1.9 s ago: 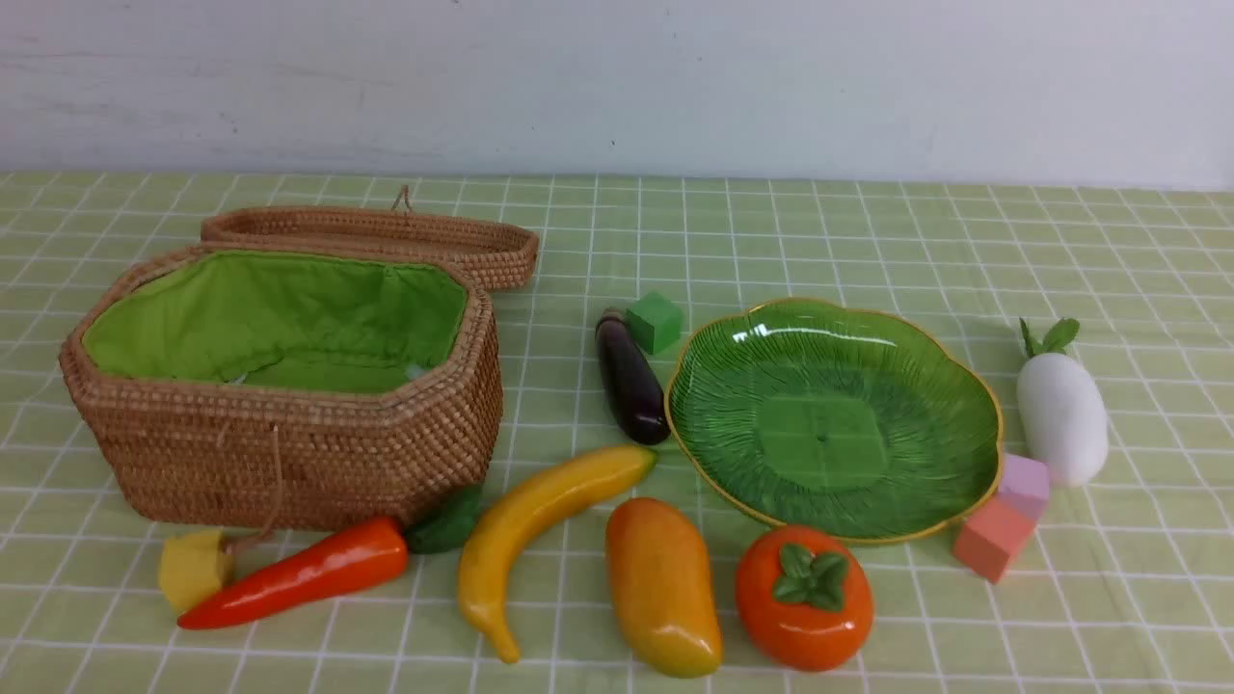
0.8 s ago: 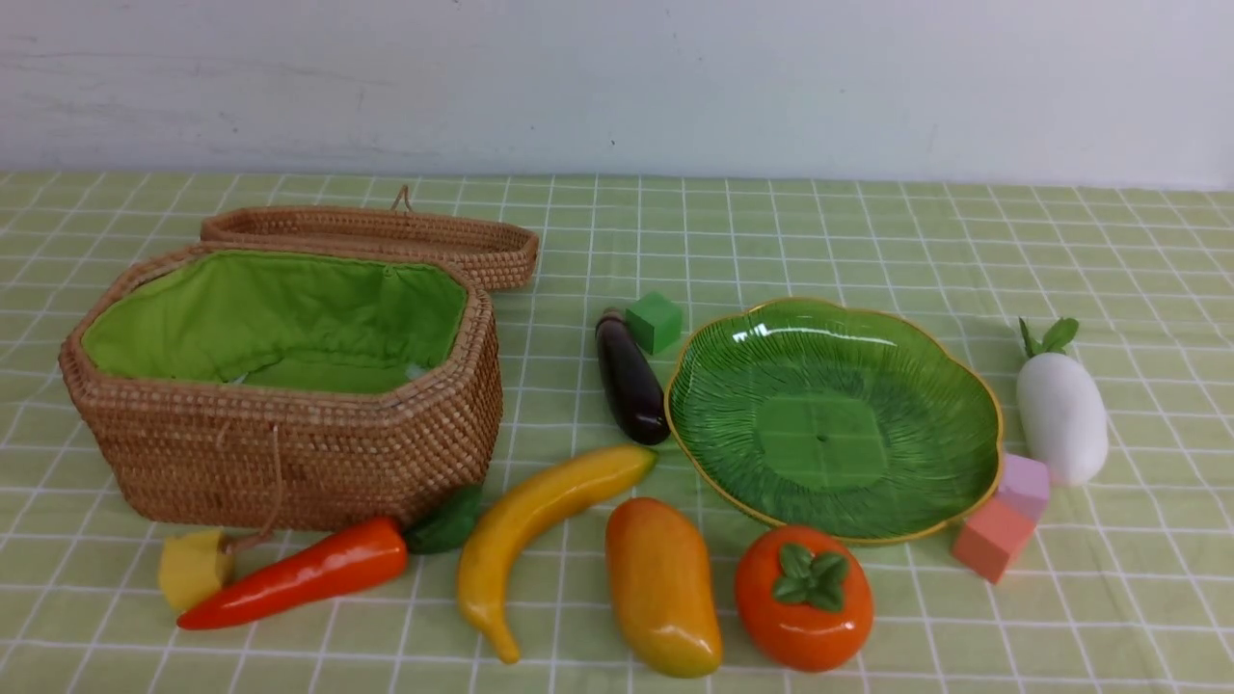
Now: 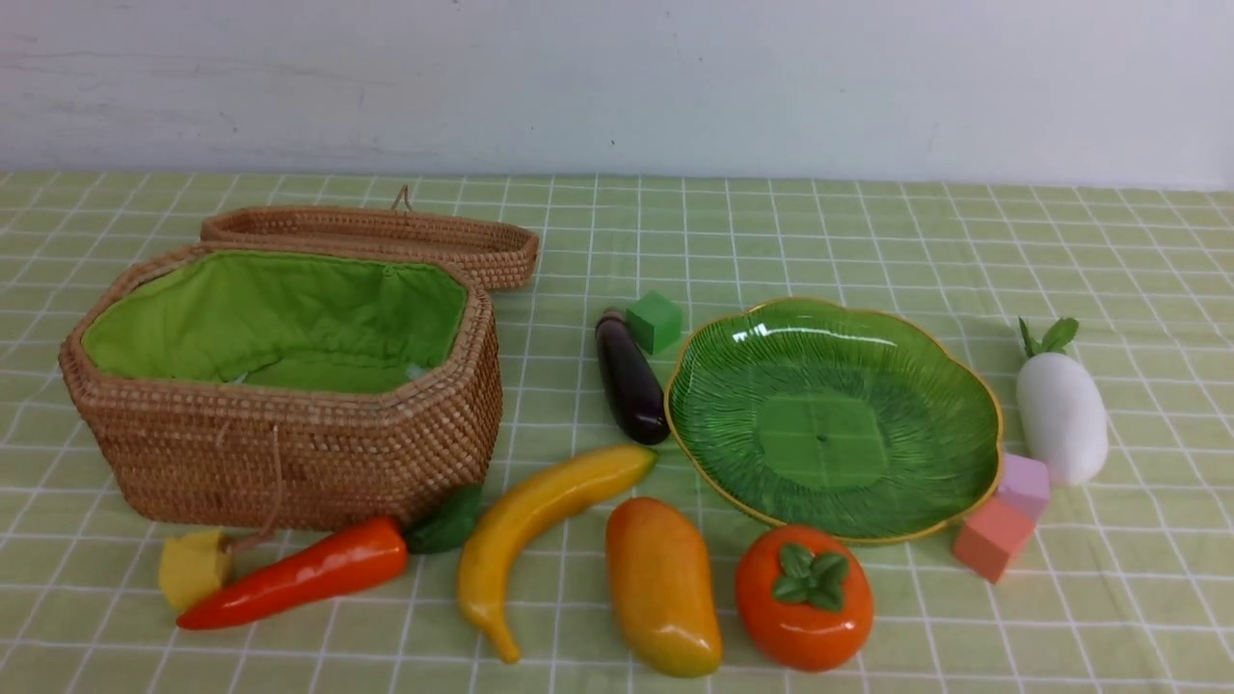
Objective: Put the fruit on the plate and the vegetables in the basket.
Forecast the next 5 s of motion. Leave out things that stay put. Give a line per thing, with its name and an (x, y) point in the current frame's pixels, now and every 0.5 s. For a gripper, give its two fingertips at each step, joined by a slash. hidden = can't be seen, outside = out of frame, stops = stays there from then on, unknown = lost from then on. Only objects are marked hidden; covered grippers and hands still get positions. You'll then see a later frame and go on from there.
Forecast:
orange carrot: (328, 563) (328, 563) (328, 563) (328, 563) (328, 563) (327, 566) (323, 580) (318, 594) (295, 434) (293, 260) (297, 311)
robot's left gripper: outside (133, 514)/(133, 514) (200, 576)/(200, 576) (259, 593)/(277, 625) (269, 572)/(311, 659) (257, 561)/(296, 643) (282, 587)/(314, 655) (264, 612)/(282, 654) (205, 474)/(231, 524) (230, 255)/(245, 302) (204, 216)/(219, 267)

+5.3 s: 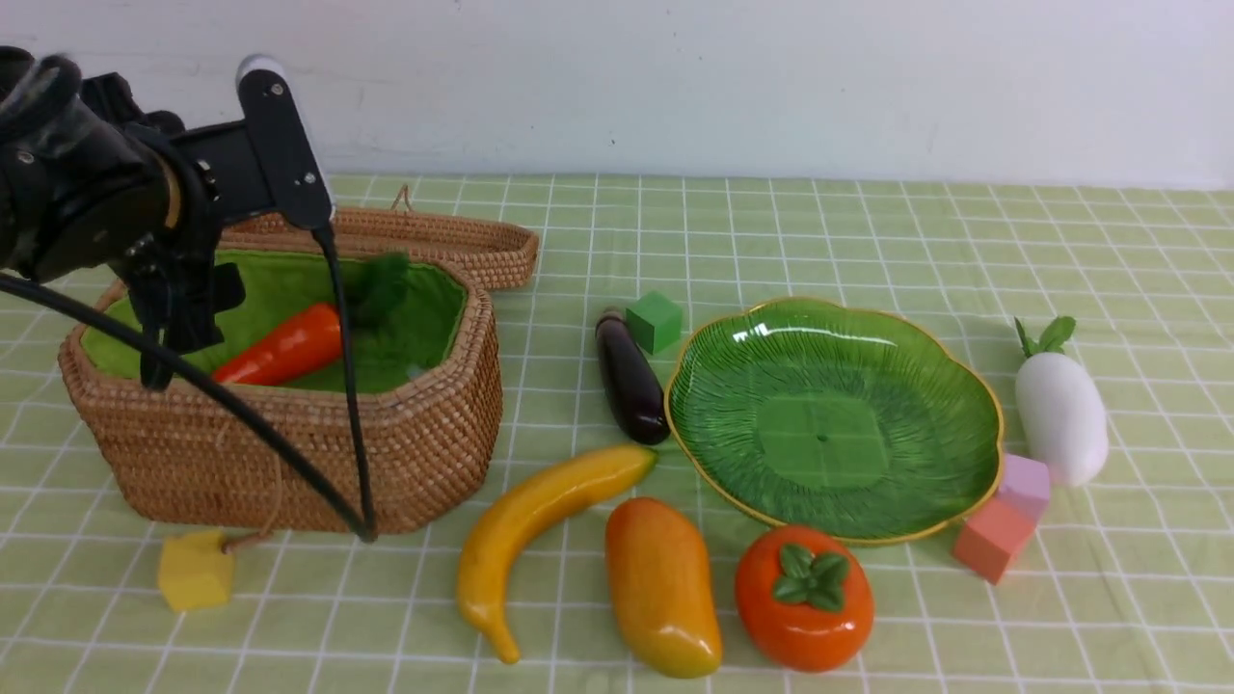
orange carrot: (299, 341) (301, 391) hidden hidden hidden hidden hidden hidden hidden (301, 391) hidden
yellow banana: (534, 530) (534, 530) (534, 530) (534, 530) (534, 530) (534, 530) (557, 471) (585, 396) (613, 322) (812, 282) (873, 343)
robot's left gripper: (184, 189)/(219, 282) (328, 374)/(331, 376) (550, 608)/(551, 608) (464, 549)/(532, 580) (467, 566)/(536, 596) (454, 562)/(523, 585) (473, 583)/(518, 599) (466, 513)/(516, 524) (466, 363)/(523, 378) (667, 279)/(709, 308) (779, 337)/(809, 365)
robot's right gripper: outside outside outside outside outside (1232, 673)/outside outside outside outside outside outside

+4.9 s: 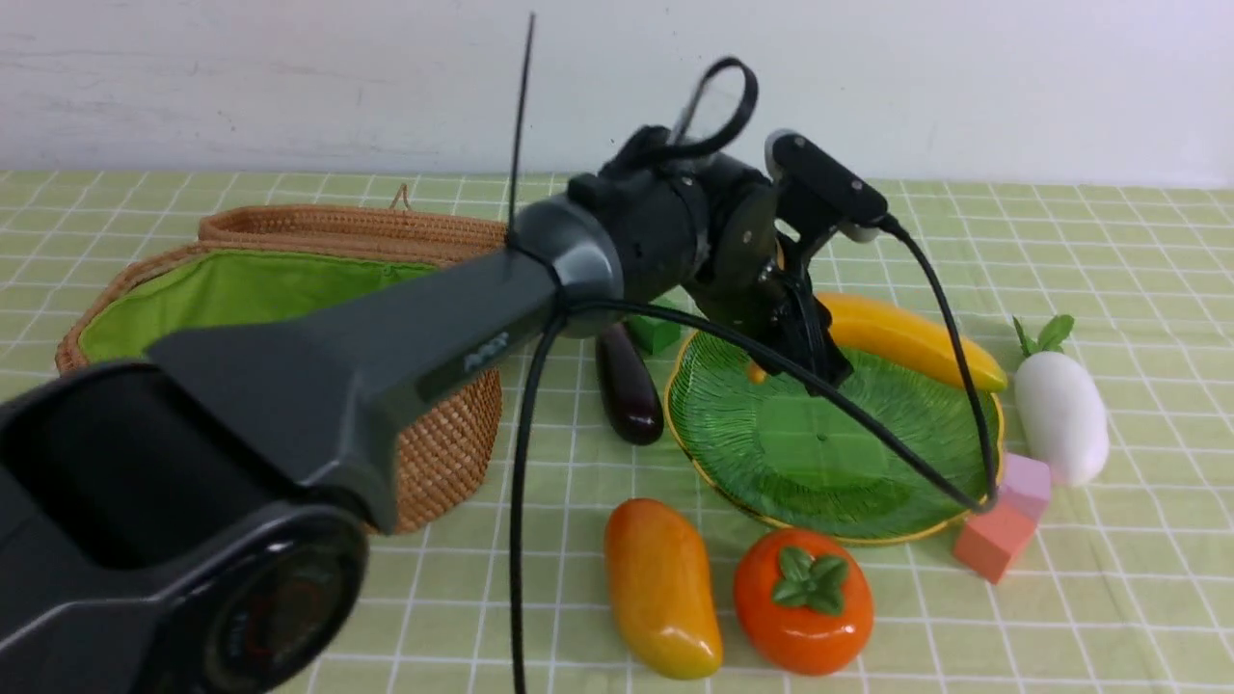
yellow banana: (877, 339) (857, 359) (837, 379) (821, 395) stops
purple eggplant: (630, 378) (630, 378) (630, 378) (630, 378) (630, 378) (630, 378) (623, 374) (613, 370) (526, 330) (387, 266) (240, 275)
robot's left gripper: (775, 322)/(807, 350) (764, 322)/(830, 376) (709, 146)/(717, 149) (606, 366)/(606, 366) (619, 341)/(684, 360) (595, 328)/(659, 335) (595, 367)/(654, 375) (591, 374)/(641, 382) (593, 229)/(653, 238) (440, 85)/(500, 133) (242, 243)/(280, 293)
robot's right gripper: outside outside outside outside outside outside outside outside outside (1210, 371)/(1222, 356) (1176, 386)/(1184, 364)

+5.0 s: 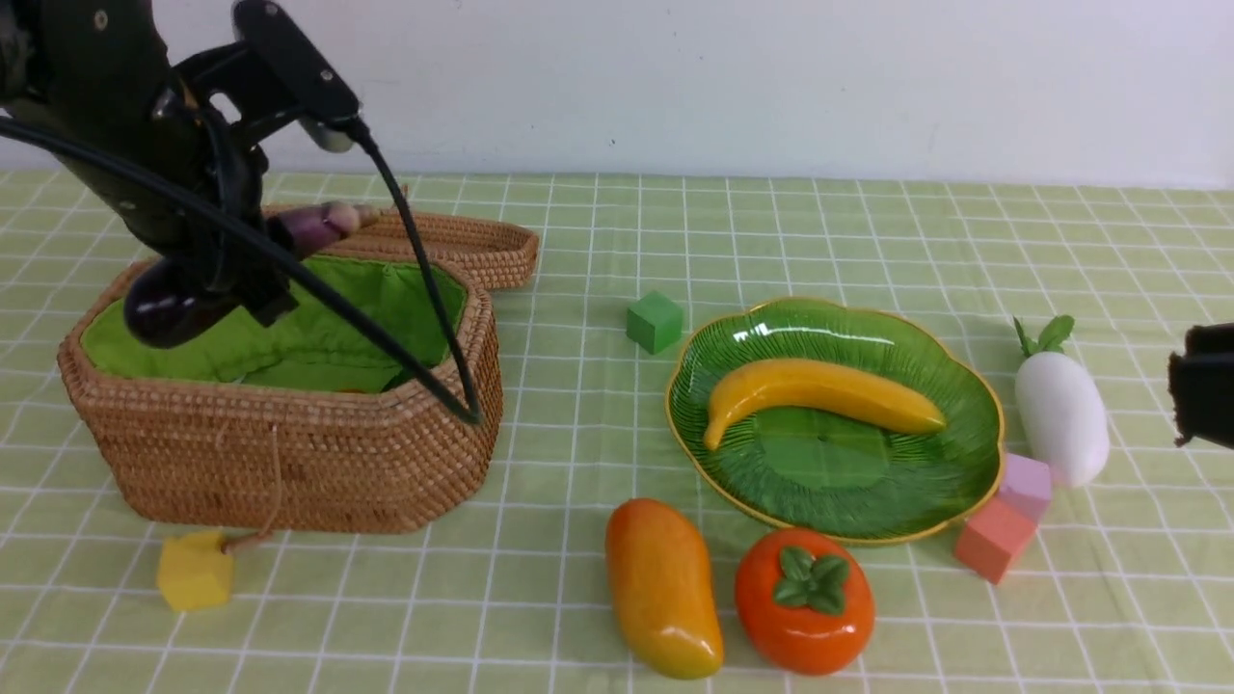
purple eggplant: (239, 274) (259, 321) (285, 380) stops
yellow-orange mango: (663, 588) (663, 588) (663, 588) (663, 588) (663, 588) (663, 588) (676, 580) (678, 576) (680, 556) (876, 392) (868, 428)
robot's left gripper: (240, 242)/(279, 293) (227, 228)/(284, 304) (166, 197)/(176, 200) (147, 621)/(147, 621) (141, 637)/(141, 637) (147, 633)/(147, 633) (151, 633)/(151, 633) (152, 633)/(152, 633) (149, 634)/(149, 634) (189, 624)/(189, 624) (182, 518)/(182, 518)
robot's right gripper: (1176, 387)/(1185, 365) (1172, 382)/(1181, 358) (1120, 363)/(1130, 348) (984, 444)/(999, 439) (758, 591)/(781, 577) (608, 598)/(707, 553) (619, 582)/(705, 545) (619, 591)/(701, 552) (582, 567)/(669, 530) (821, 365)/(909, 349) (823, 410)/(908, 394)

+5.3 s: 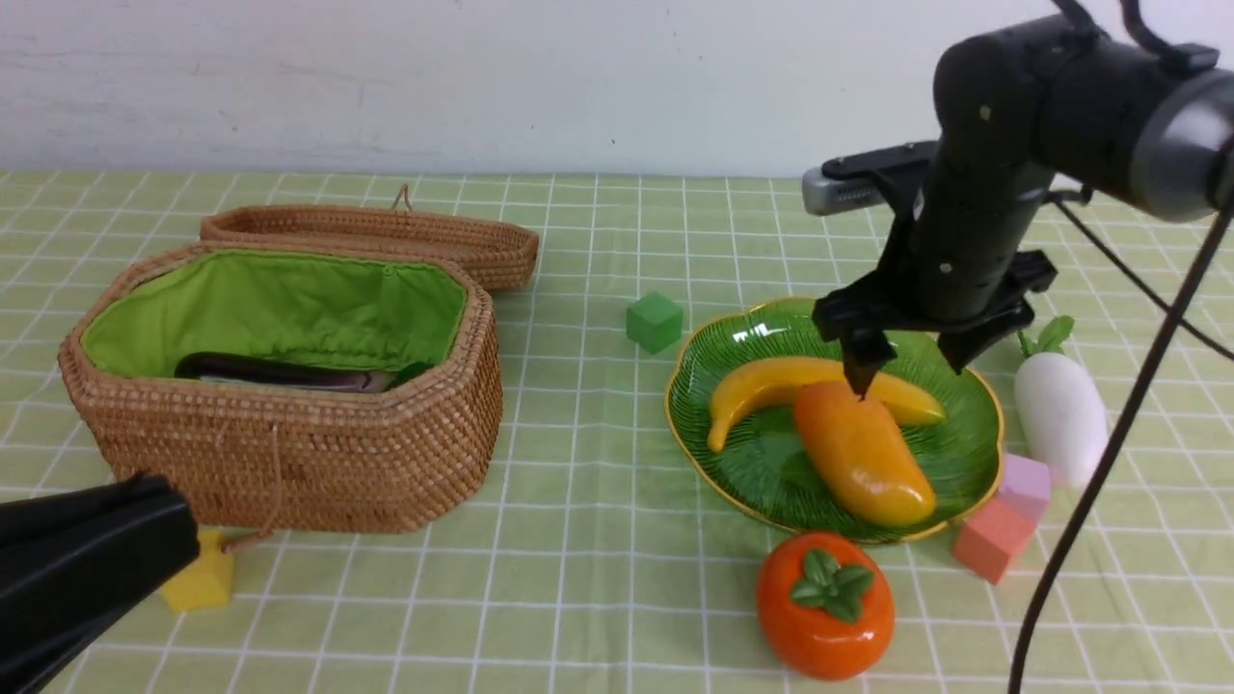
white radish: (1060, 407) (1060, 407) (1063, 408) (1077, 406) (1005, 371) (582, 286) (366, 308) (354, 336) (347, 353) stops
robot's left gripper: (181, 516)/(182, 516) (231, 637)/(231, 638) (327, 637)/(328, 638) (328, 615)/(328, 616) (265, 554)/(265, 555) outside outside outside outside outside outside
robot's right gripper: (852, 387)/(941, 366) (1108, 368)/(1190, 372) (1039, 383)/(1130, 402) (1014, 425)/(1093, 439) (1017, 362)/(1083, 374) (366, 247)/(425, 213) (283, 253)/(361, 193) (256, 292)/(310, 248) (623, 372)/(623, 372) (939, 575)/(966, 570) (792, 625)/(896, 623)

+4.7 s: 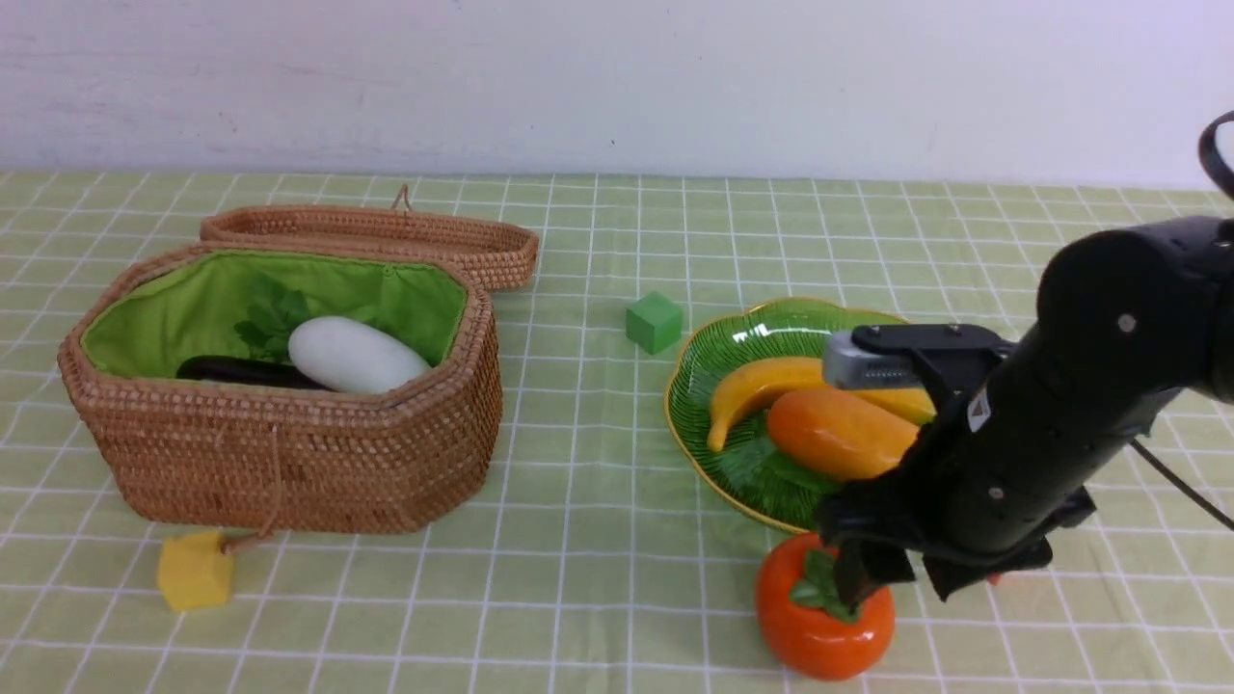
orange persimmon: (825, 605) (823, 586) (820, 580) (815, 575) (803, 574) (796, 576) (803, 508) (813, 423) (810, 399) (799, 415) (787, 431)
robot's left gripper: outside outside outside outside outside outside outside (67, 510)/(67, 511) (70, 514)/(70, 514) (92, 558)/(92, 558) (99, 575)/(100, 576)
robot's right gripper: (848, 590)/(927, 582) (800, 647)/(885, 644) (826, 650)/(903, 638) (804, 629)/(897, 605) (782, 614)/(866, 583) (764, 596)/(839, 553) (754, 596)/(819, 564) (781, 361)/(850, 346) (754, 409)/(818, 397) (753, 401)/(830, 377) (967, 293)/(1005, 276)

